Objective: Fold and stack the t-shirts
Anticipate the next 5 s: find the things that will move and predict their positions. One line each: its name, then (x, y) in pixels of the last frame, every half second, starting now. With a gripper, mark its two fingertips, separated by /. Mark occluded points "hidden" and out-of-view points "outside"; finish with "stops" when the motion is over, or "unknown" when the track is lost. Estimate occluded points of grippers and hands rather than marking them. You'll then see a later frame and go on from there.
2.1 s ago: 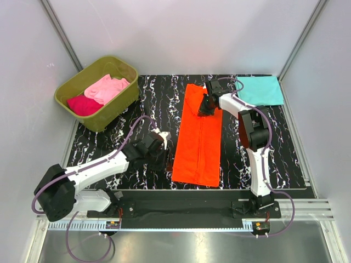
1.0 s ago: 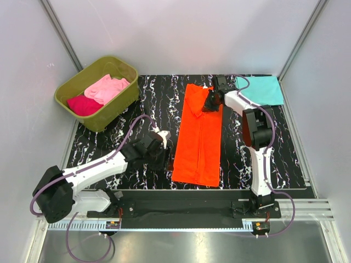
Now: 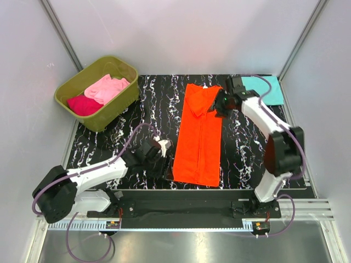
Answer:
orange t-shirt: (199, 136) (199, 136) (199, 136) (199, 137) (200, 135) (202, 123) (202, 116) (202, 111) (203, 105) (204, 102) (204, 100)
robot's left gripper: (165, 176)/(173, 178) (168, 179)/(175, 181) (172, 178)/(175, 179) (174, 179)/(174, 179) (176, 176)/(176, 176) (182, 147)/(182, 147) (183, 118)/(183, 118) (185, 111)/(185, 111) (186, 104)/(186, 104) (188, 98)/(189, 98) (185, 96)/(188, 94)
robot's right gripper: (208, 112)/(215, 116) (219, 169)/(227, 174) (216, 183)/(223, 189) (214, 183)/(217, 186) (218, 181)/(218, 181) (217, 147)/(217, 147) (218, 124)/(218, 124) (219, 117)/(219, 117) (220, 108)/(220, 108) (220, 103)/(220, 103) (219, 99)/(221, 100)

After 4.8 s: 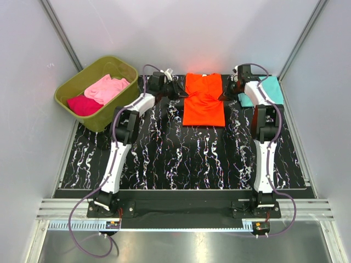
orange t-shirt: (204, 100) (204, 100) (204, 100) (204, 100) (205, 107) (202, 124) (204, 131) (204, 131) (203, 130) stops
robot's left gripper: (186, 96)/(187, 95) (179, 103)/(184, 101) (180, 112)/(185, 111) (183, 118)/(187, 117) (184, 122)/(184, 122) (181, 144)/(181, 144) (175, 147)/(179, 146) (191, 133)/(195, 132) (188, 133)/(193, 133) (187, 131)/(193, 130) (188, 141)/(195, 141)
robot's right gripper: (220, 100)/(220, 100) (220, 99)/(227, 103) (219, 112)/(226, 116) (221, 118)/(226, 121) (223, 127)/(223, 127) (225, 145)/(225, 145) (228, 151)/(231, 154) (224, 134)/(224, 134) (220, 131)/(220, 131) (224, 121)/(224, 121) (221, 121)/(221, 121)

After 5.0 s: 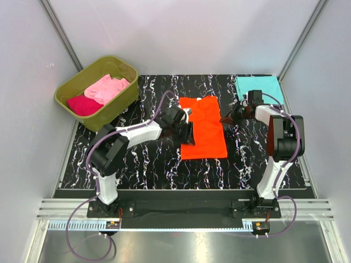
robot's left gripper: (188, 143)/(194, 144) (185, 151)/(191, 151) (184, 150)/(191, 151) (182, 148)/(188, 148) (173, 155)/(181, 156) (175, 154)/(180, 154) (177, 157)/(180, 157) (176, 156)/(181, 156) (177, 157)/(182, 156) (179, 160)/(185, 160) (181, 160)/(186, 160)
robot's right gripper: (221, 121)/(221, 121) (220, 123)/(220, 123) (222, 118)/(222, 118) (196, 132)/(196, 132) (194, 141)/(194, 141) (197, 140)/(197, 140) (200, 150)/(200, 150) (204, 149)/(204, 149) (206, 150)/(208, 151) (218, 154)/(224, 160) (224, 157)/(230, 163)

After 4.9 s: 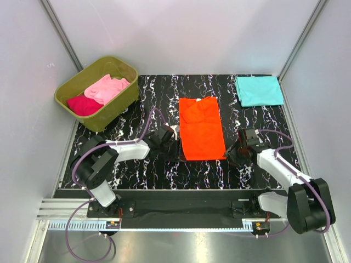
orange t-shirt: (201, 130) (201, 130) (201, 130) (201, 130) (201, 130) (201, 130) (201, 130) (202, 130) (202, 133) (207, 145) (206, 149)
robot's left gripper: (180, 160)/(186, 160) (181, 160)/(186, 160) (180, 160)/(185, 160) (180, 160)/(185, 160) (180, 160)/(185, 160) (180, 160)/(185, 160) (176, 157)/(182, 157) (180, 160)/(184, 159) (181, 161)/(181, 161) (183, 158)/(183, 158) (183, 133)/(183, 133)
robot's right gripper: (224, 156)/(231, 163) (225, 159)/(229, 163) (224, 156)/(228, 162) (224, 153)/(227, 158) (224, 154)/(228, 160) (225, 156)/(227, 159) (226, 158)/(226, 158) (226, 158)/(226, 158) (225, 158)/(225, 158) (233, 151)/(233, 151) (231, 136)/(231, 136)

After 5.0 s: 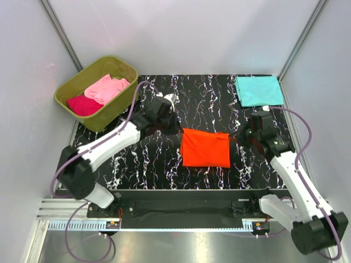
orange t-shirt: (205, 148) (206, 143) (205, 141) stops
robot's left gripper: (183, 132)/(183, 132) (189, 121)/(189, 121) (180, 121)/(187, 120) (178, 138)/(185, 138) (186, 146)/(187, 146) (184, 152)/(189, 151) (188, 127)/(194, 127) (187, 128)/(193, 128) (186, 123)/(192, 123) (186, 146)/(193, 148) (180, 155)/(188, 156)
robot's right gripper: (230, 136)/(230, 136) (232, 132)/(232, 132) (224, 124)/(231, 129) (222, 136)/(229, 142) (222, 150)/(224, 151) (220, 147)/(221, 148) (222, 136)/(226, 139) (224, 134)/(225, 135) (223, 131)/(227, 133) (217, 139)/(217, 139) (218, 142)/(220, 143)

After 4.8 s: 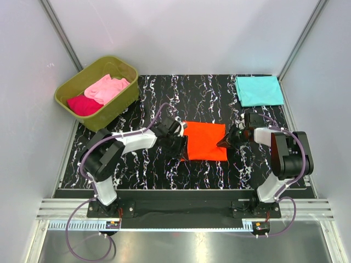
robot's left gripper: (181, 158)/(188, 159) (176, 145)/(184, 145) (180, 147)/(185, 147) (184, 144)/(187, 144) (183, 148)/(186, 148) (182, 151)/(186, 149) (180, 135)/(186, 134) (181, 137)/(186, 136) (182, 135)/(187, 134) (178, 152)/(185, 151) (173, 145)/(180, 145)
robot's right gripper: (218, 144)/(218, 145) (220, 136)/(226, 141) (221, 145)/(228, 150) (220, 147)/(225, 152) (220, 147)/(225, 152) (220, 148)/(226, 153) (224, 142)/(228, 146) (225, 146)/(227, 147) (220, 133)/(227, 137) (221, 128)/(227, 132) (219, 127)/(227, 133)

